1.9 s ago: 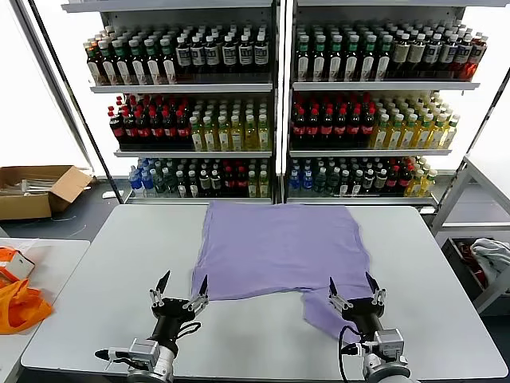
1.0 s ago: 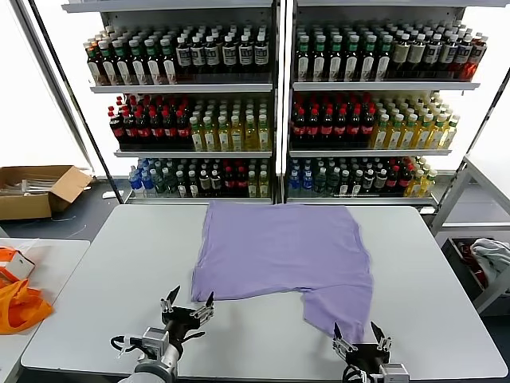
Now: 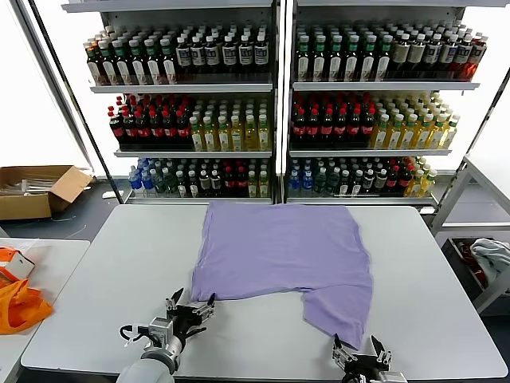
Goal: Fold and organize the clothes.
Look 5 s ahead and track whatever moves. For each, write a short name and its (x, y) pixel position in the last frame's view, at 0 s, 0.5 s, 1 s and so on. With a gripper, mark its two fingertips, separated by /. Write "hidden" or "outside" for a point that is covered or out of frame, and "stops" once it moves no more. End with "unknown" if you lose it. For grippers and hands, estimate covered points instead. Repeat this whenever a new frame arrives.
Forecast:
purple T-shirt: (288, 259) (286, 258) (284, 258) (282, 253) (280, 249) (279, 245) (278, 241) (277, 237) stops
robot's left gripper: (186, 289)/(215, 293) (195, 293)/(208, 295) (203, 295)/(205, 295) (207, 280)/(208, 280) (205, 263)/(206, 263) (202, 248)/(204, 248) (204, 242)/(205, 241) (203, 243)/(206, 242) (190, 245)/(210, 244) (184, 250)/(212, 250) (180, 249)/(208, 249)
robot's right gripper: (368, 341)/(334, 339) (357, 337)/(344, 336) (354, 318)/(351, 318) (352, 293)/(350, 292) (353, 273)/(350, 273) (354, 249)/(351, 249) (347, 237)/(345, 237) (340, 235)/(334, 234) (354, 236)/(332, 230) (372, 256)/(343, 249) (378, 261)/(348, 255)

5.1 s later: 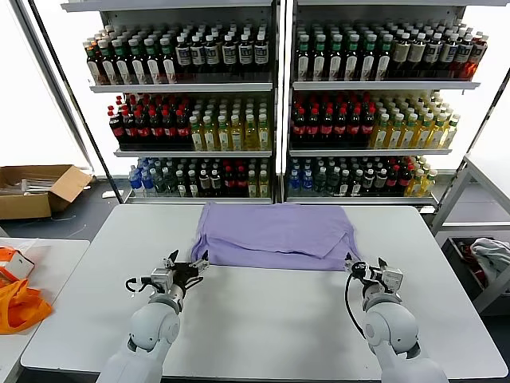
purple T-shirt: (277, 237) (277, 237) (277, 237) (279, 244) (281, 250) (283, 268) (287, 293) (287, 299) stops
robot's left gripper: (179, 249)/(207, 249) (178, 251)/(204, 251) (191, 257)/(202, 258) (203, 260)/(205, 260) (200, 266)/(201, 266) (196, 299)/(198, 299) (196, 332)/(198, 332) (190, 338)/(192, 338) (176, 335)/(191, 337) (164, 286)/(200, 289) (176, 258)/(210, 266)
robot's right gripper: (378, 262)/(347, 256) (367, 263)/(346, 260) (357, 269)/(354, 268) (356, 271)/(354, 271) (363, 274)/(360, 274) (370, 311)/(367, 310) (380, 337)/(377, 336) (388, 345)/(376, 343) (408, 339)/(371, 335) (415, 278)/(375, 274) (388, 232)/(355, 241)

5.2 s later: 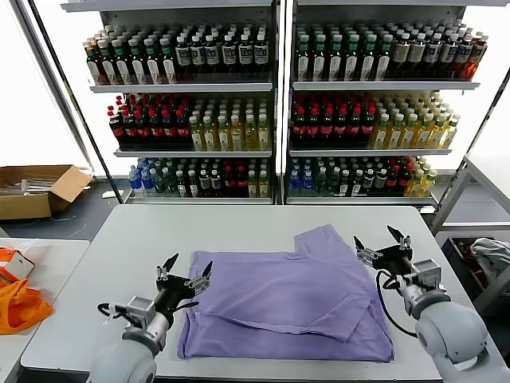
purple T-shirt: (287, 302) (287, 302) (287, 302) (287, 302) (287, 302) (287, 302) (288, 302) (288, 302) (288, 302) (289, 306) (289, 313)
robot's left gripper: (181, 253)/(212, 259) (185, 246)/(213, 250) (187, 245)/(213, 248) (191, 249)/(216, 251) (193, 252)/(217, 253) (206, 255)/(216, 256) (213, 257)/(215, 257) (210, 251)/(211, 251) (210, 251)/(212, 251) (208, 267)/(210, 268) (206, 282)/(207, 282)
robot's right gripper: (386, 227)/(354, 235) (366, 227)/(339, 231) (352, 227)/(327, 229) (345, 228)/(321, 228) (342, 233)/(318, 234) (339, 239)/(327, 240) (336, 241)/(334, 241) (336, 229)/(334, 229) (341, 230)/(339, 230) (359, 244)/(357, 244) (369, 262)/(367, 262)

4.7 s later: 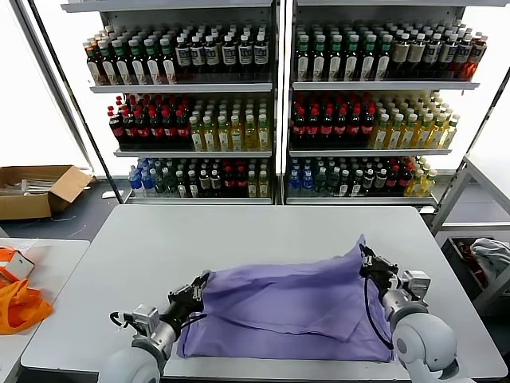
purple T-shirt: (290, 309) (289, 316) (288, 320) (287, 322) (287, 322) (287, 322) (287, 322) (287, 322) (287, 322) (276, 320) (186, 309)
robot's left gripper: (207, 274)/(209, 274) (206, 286)/(207, 286) (204, 291)/(205, 291) (205, 295)/(206, 295) (202, 291)/(209, 293) (182, 284)/(209, 289) (174, 297)/(207, 297) (181, 305)/(206, 305) (189, 312)/(205, 312) (189, 307)/(191, 307) (77, 273)/(80, 273)
robot's right gripper: (366, 252)/(364, 252) (369, 271)/(367, 271) (371, 291)/(369, 291) (371, 305)/(368, 305) (374, 309)/(368, 309) (397, 277)/(367, 278) (402, 267)/(363, 267) (403, 262)/(364, 262) (403, 262)/(364, 261) (404, 261)/(364, 260) (400, 258)/(361, 258)

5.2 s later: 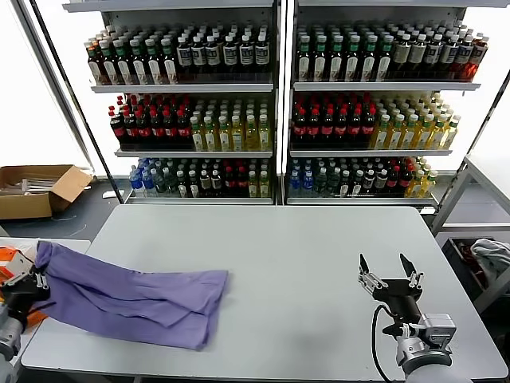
purple T-shirt: (131, 302) (159, 307) (163, 308) (167, 308) (169, 308) (170, 308) (171, 308) (171, 308) (171, 308) (172, 308) (162, 307)
robot's left gripper: (45, 256)/(47, 256) (137, 281)/(139, 281) (184, 292)/(186, 293) (200, 288)/(202, 289) (209, 291)/(225, 292) (167, 272)/(198, 267) (116, 279)/(151, 276) (116, 292)/(148, 288) (118, 298)/(148, 293) (134, 300)/(149, 297) (134, 295)/(136, 294)
robot's right gripper: (399, 258)/(360, 258) (398, 266)/(359, 264) (396, 276)/(357, 274) (395, 282)/(356, 280) (386, 280)/(349, 279) (373, 274)/(337, 273) (374, 272)/(338, 271) (373, 275)/(338, 274) stops

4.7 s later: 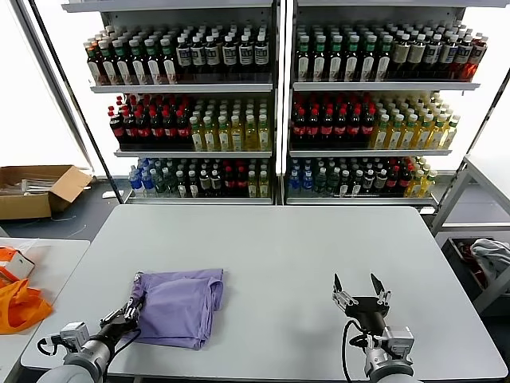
purple T-shirt: (172, 308) (155, 306) (137, 295) (118, 285) (146, 290) (179, 297) (183, 300) stops
robot's left gripper: (138, 299)/(146, 298) (116, 290)/(118, 290) (27, 248)/(30, 248) (130, 267)/(132, 267) (179, 275)/(181, 275) (199, 265)/(213, 265) (173, 266)/(203, 262) (158, 271)/(190, 266) (153, 275)/(185, 269) stops
robot's right gripper: (370, 277)/(335, 277) (371, 276)/(336, 276) (365, 276)/(330, 276) (368, 283)/(333, 282) (364, 287)/(329, 287) (358, 288)/(324, 288) (315, 291)/(285, 289) (272, 297)/(244, 295) (250, 303)/(221, 302) (234, 305)/(207, 305) (226, 308)/(217, 307)

